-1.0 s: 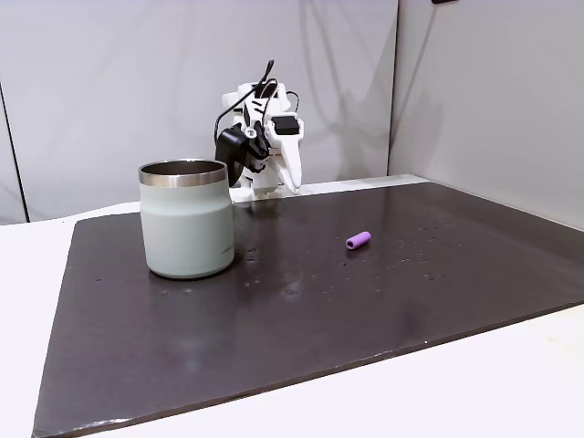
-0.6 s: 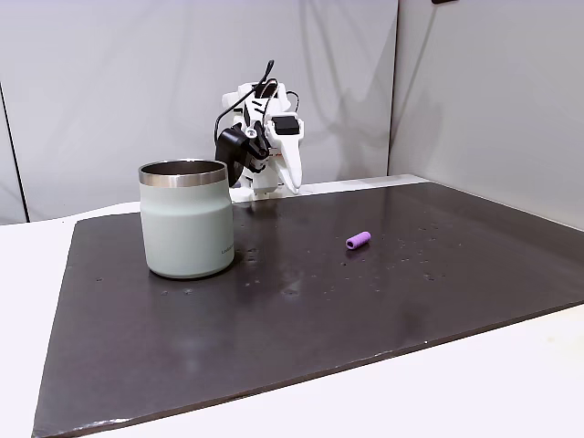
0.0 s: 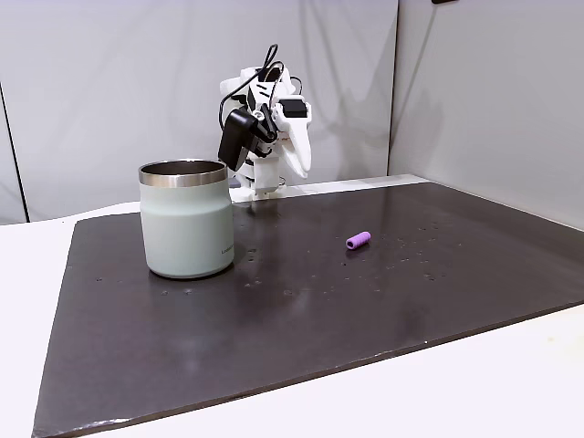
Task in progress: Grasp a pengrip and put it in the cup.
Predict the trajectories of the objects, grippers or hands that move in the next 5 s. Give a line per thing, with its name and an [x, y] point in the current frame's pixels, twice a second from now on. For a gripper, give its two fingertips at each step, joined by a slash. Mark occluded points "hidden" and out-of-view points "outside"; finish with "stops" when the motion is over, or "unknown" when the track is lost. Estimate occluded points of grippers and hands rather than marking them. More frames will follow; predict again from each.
purple pen grip: [359, 240] [359, 240] [359, 240] [359, 240] [359, 240] [358, 228] [344, 195] [279, 120] [198, 118] [185, 140] hidden
white robot gripper: [305, 177]/[308, 171] [320, 183]/[326, 177] [327, 212]/[342, 207] [344, 227]/[362, 227] [349, 243]/[367, 245] [351, 230]/[362, 232] [337, 196]/[344, 199] [272, 120]/[275, 120] [192, 118]/[189, 116] [179, 140]/[175, 138] [179, 145]/[168, 130]

